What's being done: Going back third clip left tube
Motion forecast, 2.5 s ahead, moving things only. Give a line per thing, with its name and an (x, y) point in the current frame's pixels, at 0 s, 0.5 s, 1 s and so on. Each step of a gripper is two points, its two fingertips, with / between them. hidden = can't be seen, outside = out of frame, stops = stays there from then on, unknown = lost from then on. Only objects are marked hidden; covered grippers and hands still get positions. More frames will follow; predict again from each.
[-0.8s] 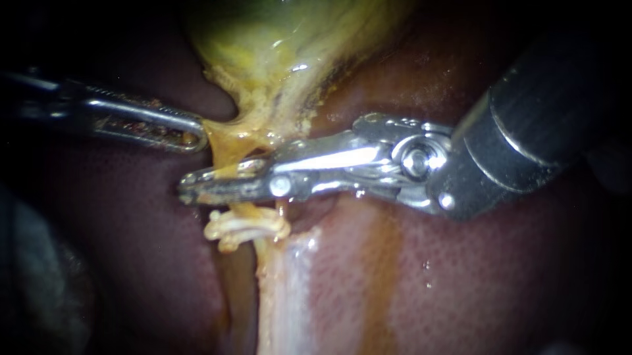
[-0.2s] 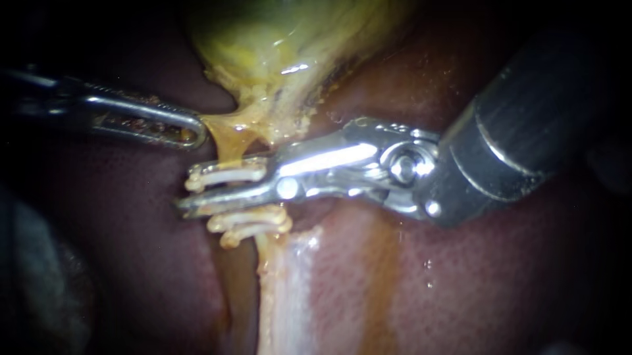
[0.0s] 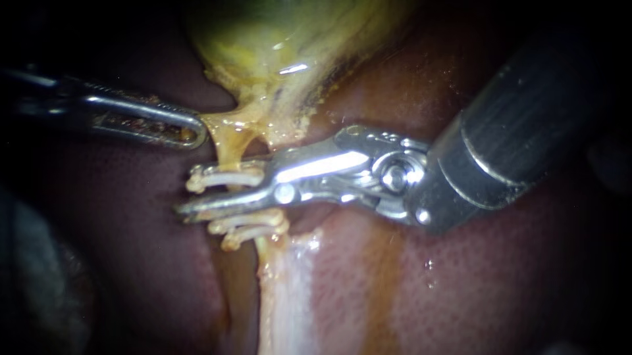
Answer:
white surgical clip: (225, 178) (231, 175) (235, 172) (236, 174) (246, 181) (257, 188)
left gripper: (206, 137)/(203, 126) (206, 137)/(203, 126) (205, 137)/(202, 126) (207, 139)/(204, 128) (222, 146)/(220, 134) (236, 153)/(235, 141)
right gripper: (189, 171)/(175, 210) (222, 157)/(202, 203) (263, 152)/(243, 206) (323, 173)/(324, 239) (351, 169)/(353, 237) (378, 165)/(382, 235)

